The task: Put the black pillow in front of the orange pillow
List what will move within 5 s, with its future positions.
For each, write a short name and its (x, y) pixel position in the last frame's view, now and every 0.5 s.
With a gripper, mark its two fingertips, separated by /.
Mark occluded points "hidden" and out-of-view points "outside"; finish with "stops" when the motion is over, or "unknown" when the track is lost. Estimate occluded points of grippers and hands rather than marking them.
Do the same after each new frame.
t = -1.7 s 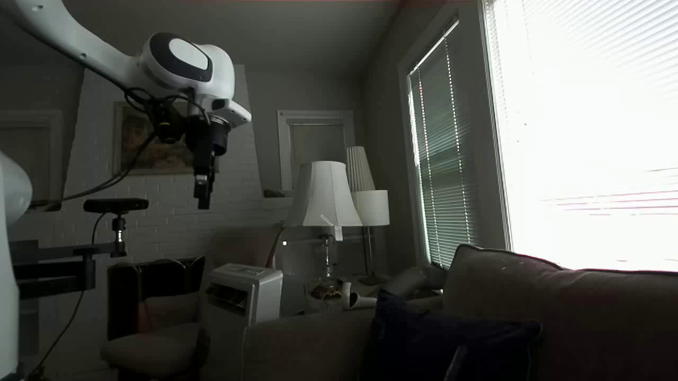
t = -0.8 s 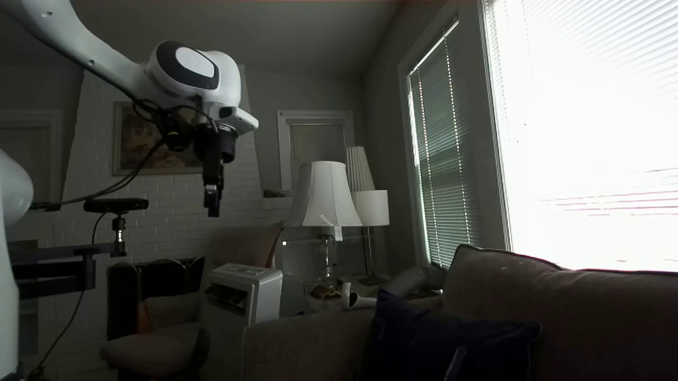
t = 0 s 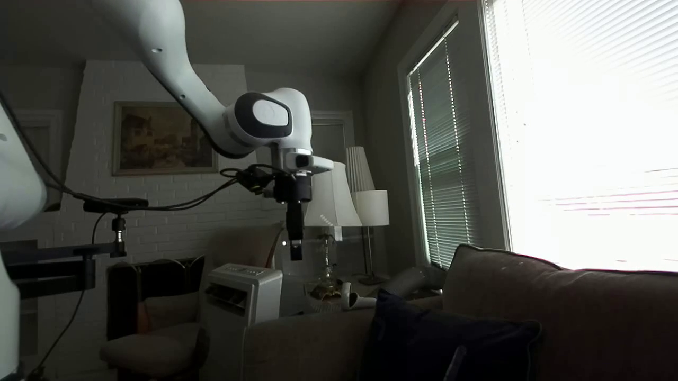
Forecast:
gripper: (297, 259)/(297, 255) (365, 253)/(352, 251) (383, 275)/(370, 269) (383, 272)/(370, 266) (393, 278)/(376, 268) (397, 296)/(380, 283) (403, 313)/(387, 296) (405, 328)/(389, 309) (413, 339)/(395, 320) (410, 342)/(392, 324) (413, 348)/(395, 330)

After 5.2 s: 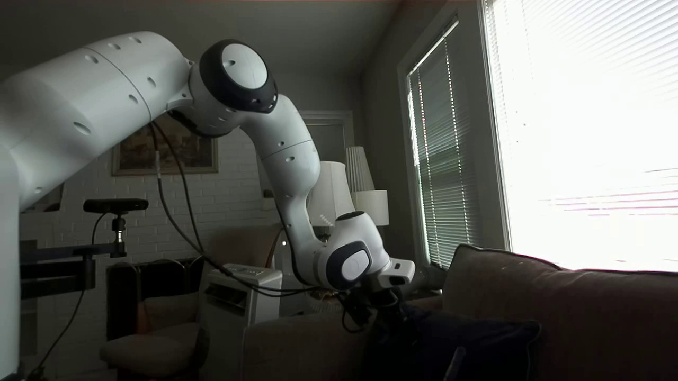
black pillow: (449, 356) (449, 356) (449, 356) (448, 348) (430, 330) (509, 288) (492, 275) (519, 295) (547, 315) (543, 324) (539, 334)
gripper: (414, 348)/(397, 332) (411, 345)/(404, 339) (408, 342)/(407, 342) (415, 316)/(415, 315) (435, 262)/(435, 261) (450, 207)/(449, 207) (439, 179)/(439, 179) (450, 183)/(450, 184) (482, 208)/(483, 209) (536, 245)/(535, 246) (563, 360)/(563, 359)

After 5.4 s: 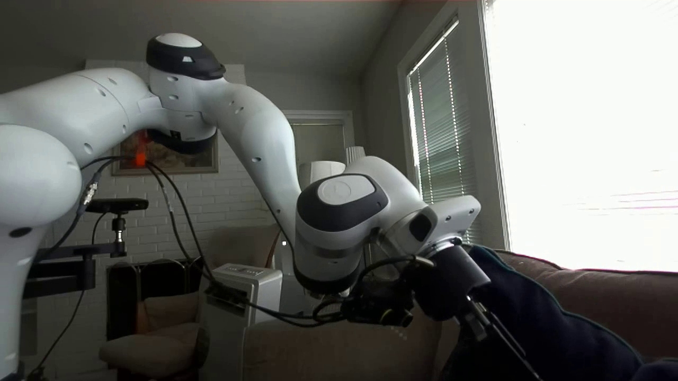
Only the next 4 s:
black pillow: (536, 341) (522, 347) (499, 353) (473, 358) (468, 364) (472, 370) hidden hidden hidden
gripper: outside outside outside outside outside outside outside (618, 373)/outside (582, 304)/(559, 317)

